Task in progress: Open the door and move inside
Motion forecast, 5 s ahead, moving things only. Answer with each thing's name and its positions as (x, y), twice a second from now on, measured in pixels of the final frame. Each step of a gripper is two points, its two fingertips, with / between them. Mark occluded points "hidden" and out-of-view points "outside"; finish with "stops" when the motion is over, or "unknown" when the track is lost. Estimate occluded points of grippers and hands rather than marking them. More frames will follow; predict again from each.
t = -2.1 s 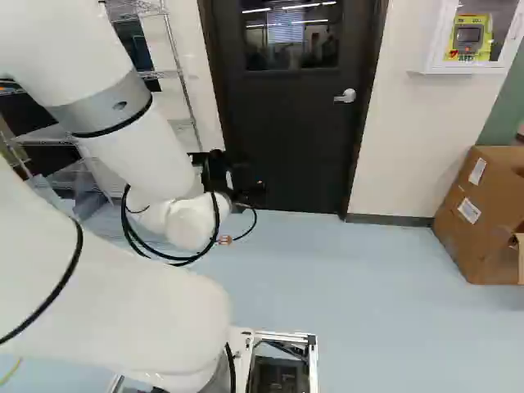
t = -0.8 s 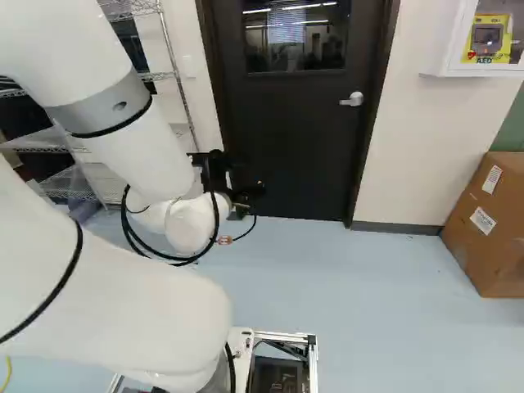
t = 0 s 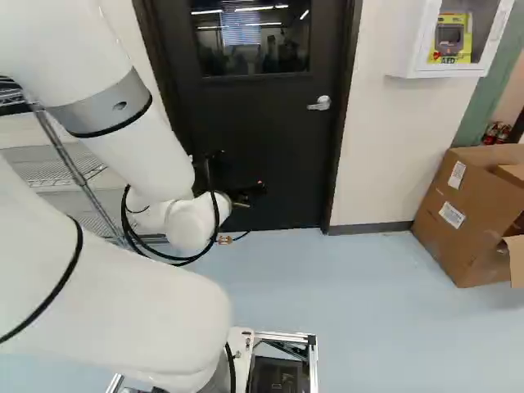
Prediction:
black door with window and lever handle: (251, 111) (230, 116) (218, 123) (204, 128) (190, 131) stops
black robot gripper: (227, 181)/(260, 183) (227, 181)/(260, 183) (227, 181)/(260, 183) (227, 181)/(260, 183) (227, 181)/(260, 183) (228, 180)/(261, 182) (229, 177)/(262, 179) (234, 169)/(265, 170) (238, 159)/(269, 160) (242, 145)/(273, 145) (245, 132)/(275, 131)

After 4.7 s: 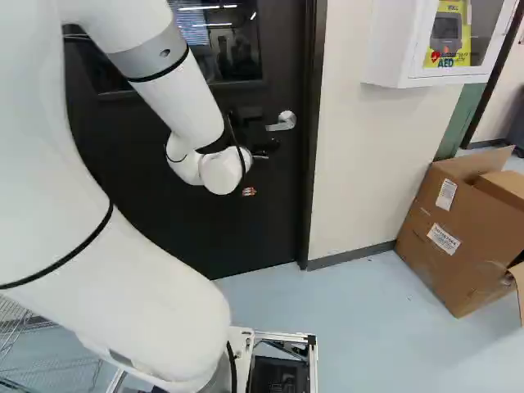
black robot gripper: (243, 140)/(273, 139) (246, 127)/(275, 126) (248, 118)/(276, 115) (248, 111)/(275, 109) (249, 108)/(276, 106) (251, 108)/(277, 106) (252, 113)/(277, 111) (252, 122)/(276, 119) (250, 133)/(274, 131) (247, 143)/(271, 142) (246, 147)/(271, 146)

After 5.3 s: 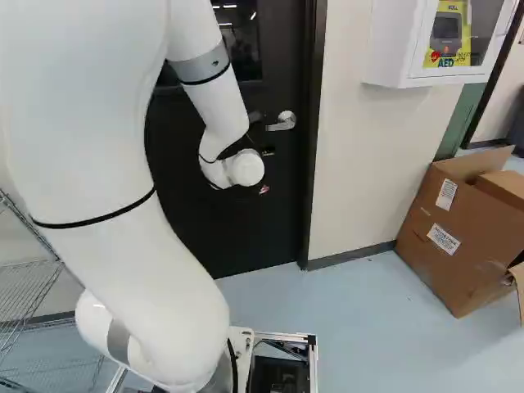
black robot gripper: (246, 147)/(271, 146) (246, 138)/(272, 137) (245, 129)/(272, 127) (244, 118)/(272, 116) (244, 109)/(272, 106) (245, 106)/(272, 103) (246, 110)/(273, 108) (248, 114)/(274, 112) (249, 120)/(275, 117) (252, 128)/(276, 126) (254, 136)/(277, 135)

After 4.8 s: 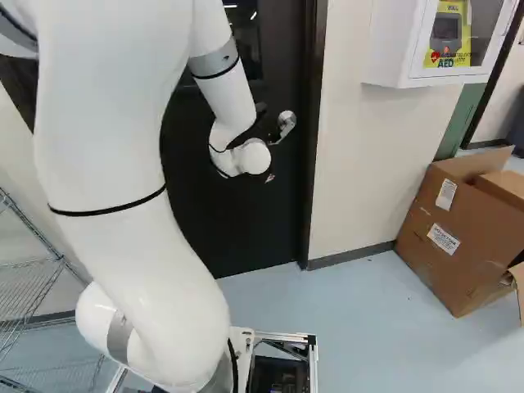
black door with window and lever handle: (190, 131) (188, 130) (187, 129) (187, 129) (187, 129) (183, 127) (179, 126) (175, 124) (170, 123) (166, 122) (165, 122)
black robot gripper: (253, 133)/(277, 132) (255, 141)/(278, 139) (257, 146)/(278, 145) (257, 148)/(278, 146) (255, 146)/(277, 145) (251, 145)/(271, 143) (247, 143)/(266, 142) (242, 141)/(260, 141) (239, 141)/(256, 140) stops

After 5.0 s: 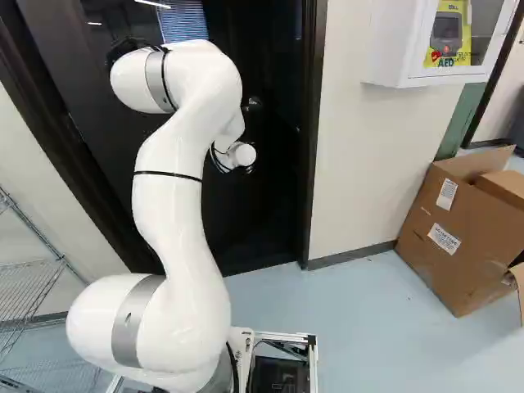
black door with window and lever handle: (165, 122) (165, 122) (165, 122) (165, 122) (165, 122) (165, 122) (165, 122) (166, 123) (168, 125) (166, 128) (147, 138)
black robot gripper: (237, 142)/(255, 141) (237, 143)/(257, 142) (237, 144)/(258, 143) (239, 148)/(260, 147) (240, 153)/(263, 152) (240, 158)/(265, 157) (240, 163)/(266, 162) stops

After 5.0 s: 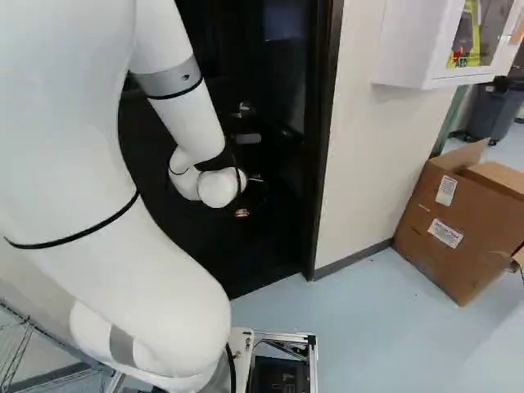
black door with window and lever handle: (147, 138) (133, 147) stops
black robot gripper: (240, 165)/(267, 164) (240, 165)/(267, 164) (240, 165)/(267, 164) (240, 165)/(267, 164) (236, 162)/(262, 161) (229, 161)/(254, 160) (221, 159)/(246, 158) (214, 158)/(238, 157) (205, 158)/(229, 156) (195, 156)/(219, 155) (186, 156)/(209, 153)

